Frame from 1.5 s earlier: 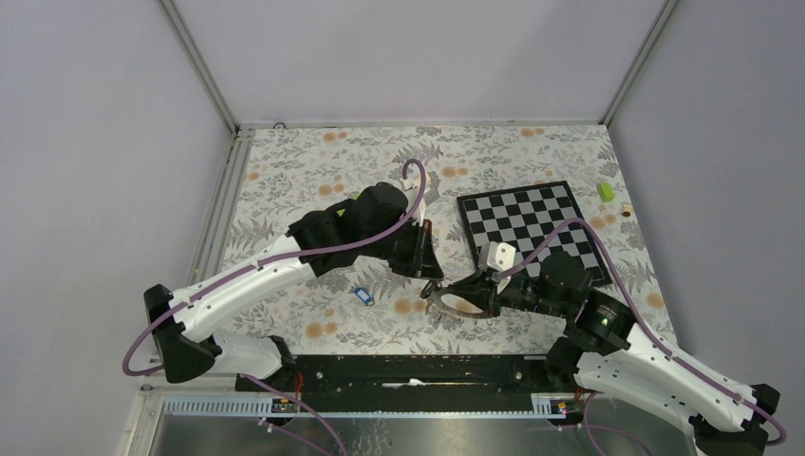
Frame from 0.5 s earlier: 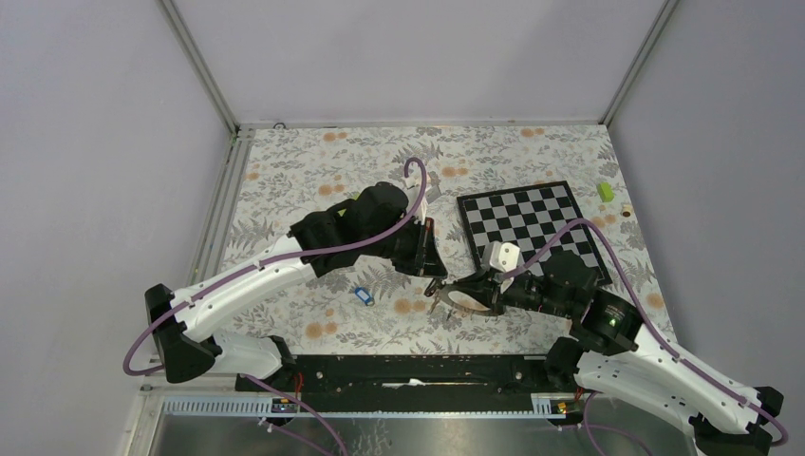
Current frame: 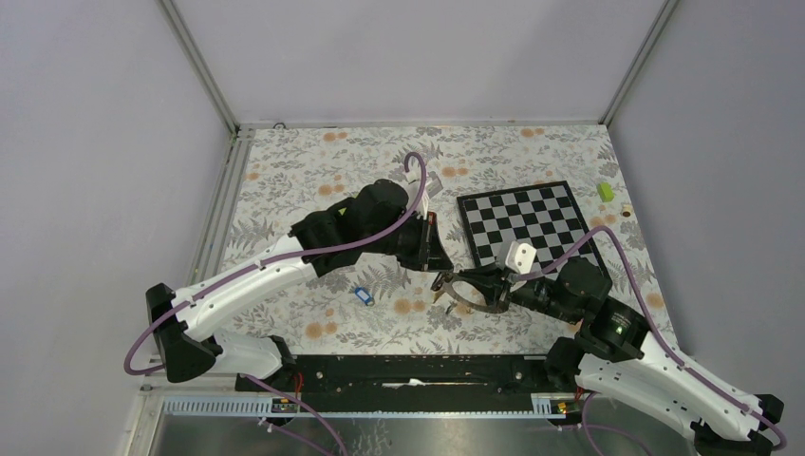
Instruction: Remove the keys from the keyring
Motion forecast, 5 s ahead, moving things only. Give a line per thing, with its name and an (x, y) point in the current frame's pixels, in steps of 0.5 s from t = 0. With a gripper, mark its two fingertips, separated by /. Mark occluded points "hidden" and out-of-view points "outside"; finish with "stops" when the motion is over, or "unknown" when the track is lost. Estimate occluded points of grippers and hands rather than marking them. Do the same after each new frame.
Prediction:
large metal keyring: (473, 292) (472, 285) (471, 279) (470, 275) (462, 279) (445, 278) (452, 278) (446, 275) (430, 273) (419, 282) (422, 276)
key with yellow tag: (439, 296) (438, 290) (438, 284) (437, 282) (430, 286) (410, 277) (420, 276) (413, 270) (402, 270) (405, 288) (415, 302)
robot's left gripper: (452, 267)/(452, 267) (451, 270)/(451, 270) (453, 268)/(453, 268) (454, 255)/(454, 255) (451, 256)/(451, 256) (448, 250)/(448, 250) (448, 249)/(448, 249) (444, 249)/(444, 249) (427, 240)/(427, 240) (419, 249)/(419, 249) (421, 254)/(421, 254)
robot's right gripper: (458, 273)/(458, 272) (456, 279)/(456, 278) (457, 275)/(458, 273) (462, 268)/(462, 268) (456, 272)/(458, 269) (450, 276)/(455, 263) (457, 262)/(467, 245) (461, 251)/(473, 235) (459, 266)/(469, 246) (455, 272)/(464, 249) (454, 282)/(460, 256)

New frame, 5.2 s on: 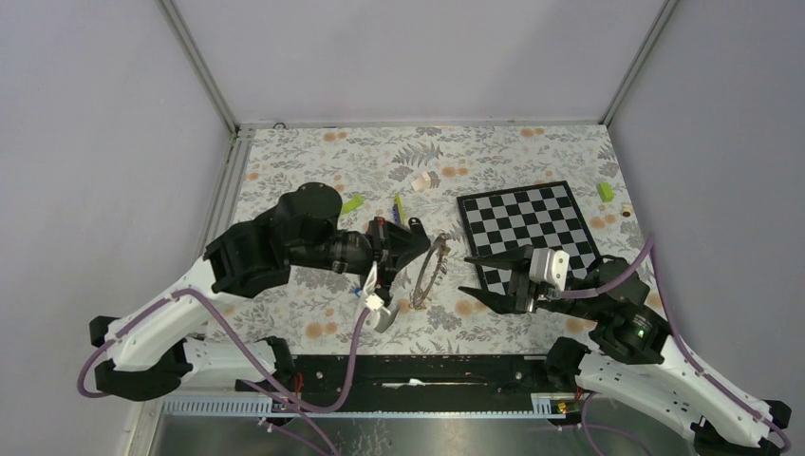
large metal keyring: (430, 268) (411, 266) (402, 266) hidden hidden hidden hidden (433, 265) (429, 273) (420, 264) (435, 272)
key with yellow tag: (420, 301) hidden hidden hidden hidden hidden hidden (421, 265) (445, 290) (446, 276) (457, 298)
robot's left gripper: (431, 247)/(431, 247) (412, 248)/(412, 248) (384, 250)/(384, 250) (375, 231)/(375, 231) (382, 222)/(382, 222) (402, 240)/(402, 240) (416, 241)/(416, 241) (426, 235)/(426, 235) (430, 246)/(430, 246) (435, 250)/(435, 250) (439, 260)/(439, 260)
robot's right gripper: (456, 286)/(462, 259) (459, 289)/(465, 261) (455, 294)/(460, 266) (455, 295)/(460, 268) (466, 290)/(476, 264) (450, 289)/(460, 266) (423, 289)/(424, 284) (426, 269)/(427, 268) (456, 247)/(460, 246) (453, 276)/(465, 258) (441, 280)/(455, 258)

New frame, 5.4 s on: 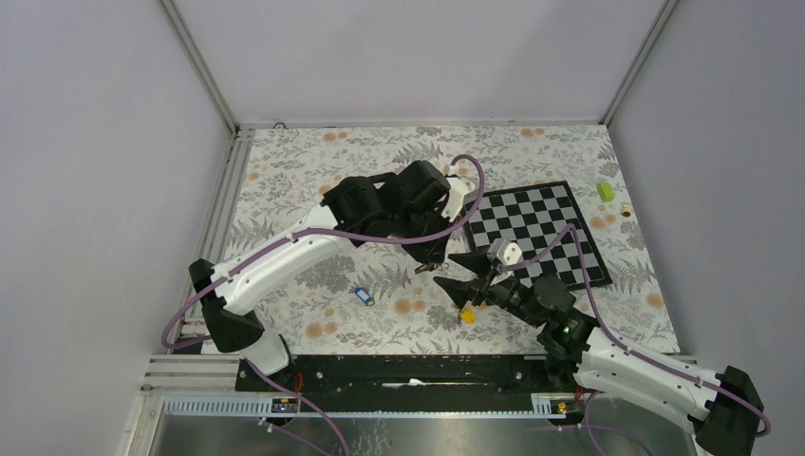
large metal keyring: (448, 280) (433, 283) (442, 292) (438, 275) (434, 282) (437, 290) (443, 276) (439, 276) (452, 261) (463, 249) (462, 254)
key with yellow tag: (467, 316) (452, 317) (456, 331) (435, 308) (420, 318) (422, 331) (424, 308) (413, 310) (428, 296) (438, 282) (428, 274)
robot's left gripper: (444, 260)/(444, 260) (444, 263)/(444, 263) (444, 263)/(444, 263) (444, 263)/(444, 263) (444, 264)/(444, 264) (445, 264)/(445, 264) (445, 265)/(445, 265) (445, 255)/(445, 255) (448, 243)/(448, 243) (454, 234)/(454, 234) (450, 232)/(450, 232)
robot's right gripper: (434, 277)/(448, 256) (443, 269)/(453, 254) (441, 276)/(450, 260) (441, 275)/(445, 266) (440, 275)/(443, 268) (439, 277)/(441, 271) (440, 273)/(440, 273) (443, 263)/(443, 263) (451, 250)/(451, 250) (458, 241)/(458, 241) (461, 243)/(461, 243)

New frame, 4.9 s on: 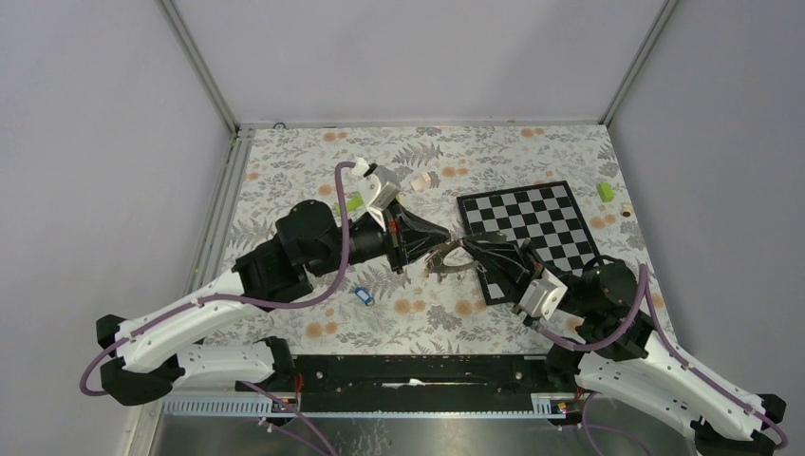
key with yellow tag: (428, 271) (429, 285) (428, 278) (430, 275) (427, 277) (430, 286) (434, 295) (439, 298) (438, 300) (433, 300) (430, 298)

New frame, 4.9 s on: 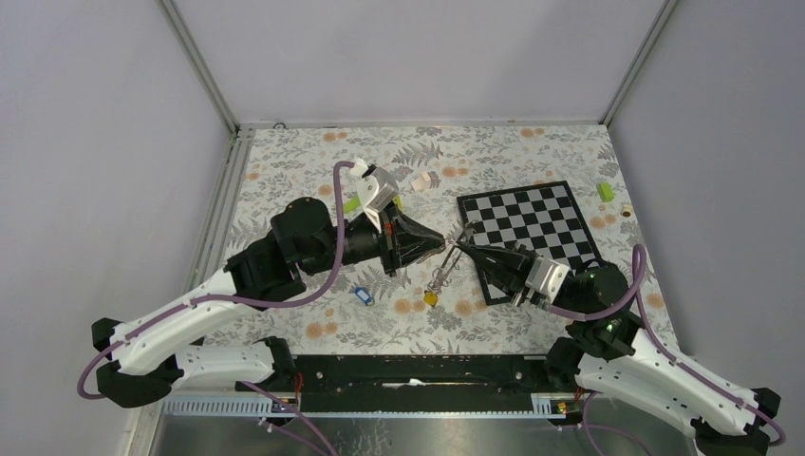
large metal keyring: (453, 254) (451, 254) (449, 256) (443, 264) (435, 277) (426, 291) (425, 299) (426, 308) (428, 317) stops
key with yellow tag: (430, 299) (430, 298) (440, 308) (425, 309) (403, 303) (391, 300) (396, 306) hidden hidden hidden hidden
robot's left gripper: (446, 241)/(446, 241) (446, 241)/(446, 241) (445, 242)/(445, 242) (442, 245)/(442, 245) (433, 250)/(433, 250) (421, 274)/(421, 274) (419, 297)/(419, 297) (424, 302)/(424, 302) stops
robot's right gripper: (455, 242)/(455, 242) (453, 242)/(453, 242) (451, 249)/(456, 237) (459, 262)/(469, 242) (458, 268)/(471, 235) (453, 285)/(461, 248) (443, 287)/(447, 261) (435, 290)/(439, 265) (437, 312)/(437, 288) (430, 304)/(429, 284) (428, 304)/(427, 285)

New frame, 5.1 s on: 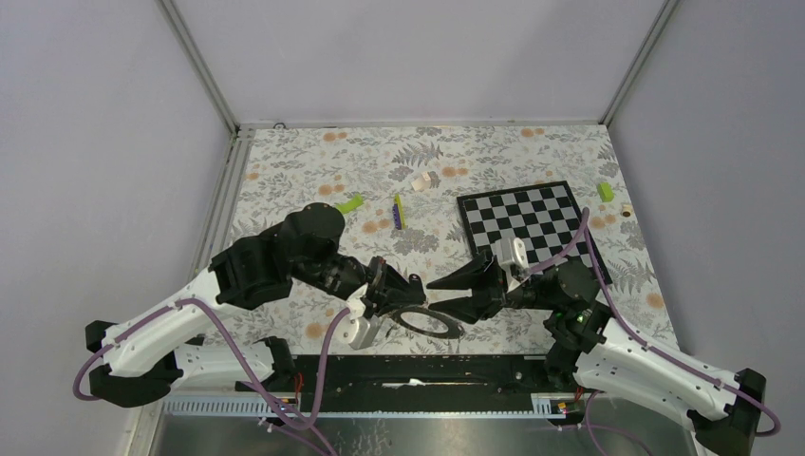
key with yellow tag: hidden (402, 316) (399, 316) (395, 330) (391, 331) (386, 331) (383, 333) (389, 330) (397, 318) (400, 317) (408, 312)
robot's right gripper: (428, 305)/(427, 285) (426, 303)/(424, 287) (426, 300)/(426, 294) (429, 299)/(429, 299) (431, 292)/(431, 291) (432, 284)/(432, 282) (432, 290)/(433, 279) (428, 304)/(427, 286) (425, 307)/(424, 289) (427, 306)/(426, 294) (427, 305)/(426, 303)

